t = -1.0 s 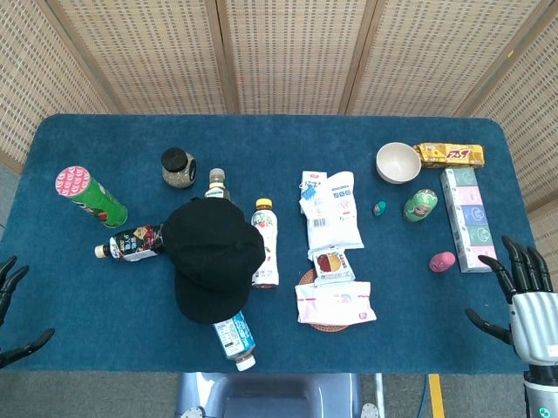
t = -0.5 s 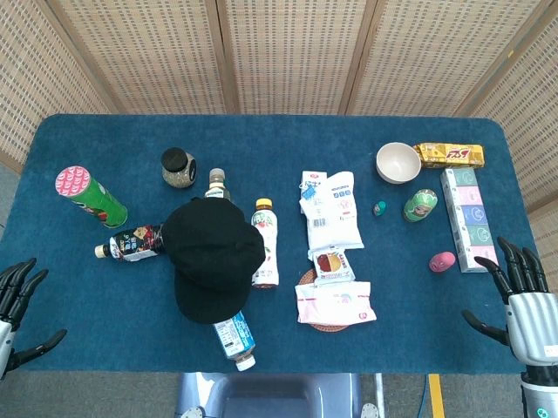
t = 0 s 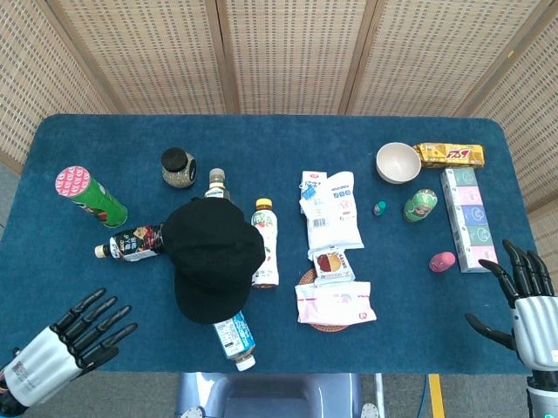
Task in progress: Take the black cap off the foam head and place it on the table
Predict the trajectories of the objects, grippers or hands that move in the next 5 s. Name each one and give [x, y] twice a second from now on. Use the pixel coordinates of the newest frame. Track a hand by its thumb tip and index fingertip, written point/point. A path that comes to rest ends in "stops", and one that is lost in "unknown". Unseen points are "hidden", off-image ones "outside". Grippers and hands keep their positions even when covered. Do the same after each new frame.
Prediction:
black cap: [214, 259] [214, 259] [214, 259] [214, 258] [216, 257] [217, 257] [219, 255] [222, 242] [216, 217] [182, 187] [117, 153]
left hand: [117, 350]/[136, 326] [169, 335]/[193, 326] [211, 326]/[232, 327] [228, 321]/[249, 331] [231, 318]/[251, 328] [227, 316]/[239, 324] [225, 314]/[238, 320] [217, 297]/[232, 306] [194, 268]/[212, 278] [161, 230]/[177, 237] [100, 188]/[119, 191]
right hand: [466, 315]/[480, 260] [466, 314]/[480, 259] [467, 313]/[481, 258] [470, 311]/[484, 257] [471, 311]/[485, 257] [471, 312]/[485, 257] [469, 312]/[483, 258] [468, 314]/[482, 259] [466, 315]/[478, 260] [463, 315]/[474, 260] [456, 316]/[465, 263]

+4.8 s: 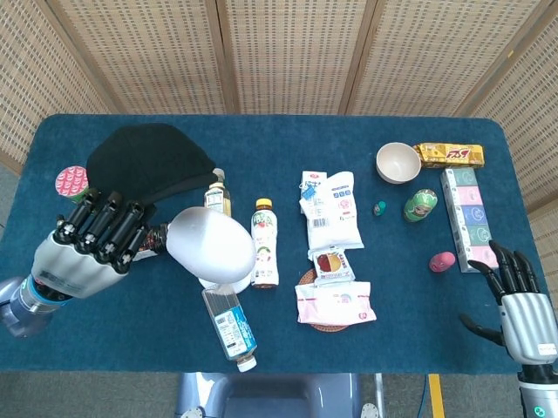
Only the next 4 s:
black cap: [149, 165] [70, 133] [31, 130] [23, 151] [68, 155] [87, 172] [104, 158] [118, 148] [118, 148]
left hand: [129, 205]/[146, 210] [58, 163]/[77, 164] [31, 144]/[49, 146] [39, 150]/[53, 149] [94, 159]/[107, 154] [119, 172]/[131, 169] [105, 182]/[114, 157] [83, 198]/[81, 158] [40, 230]/[0, 196]
right hand: [459, 315]/[468, 261] [452, 318]/[461, 266] [446, 319]/[450, 266] [441, 322]/[444, 269] [440, 323]/[443, 270] [442, 323]/[444, 269] [442, 324]/[444, 270] [441, 324]/[443, 270] [439, 326]/[439, 272]

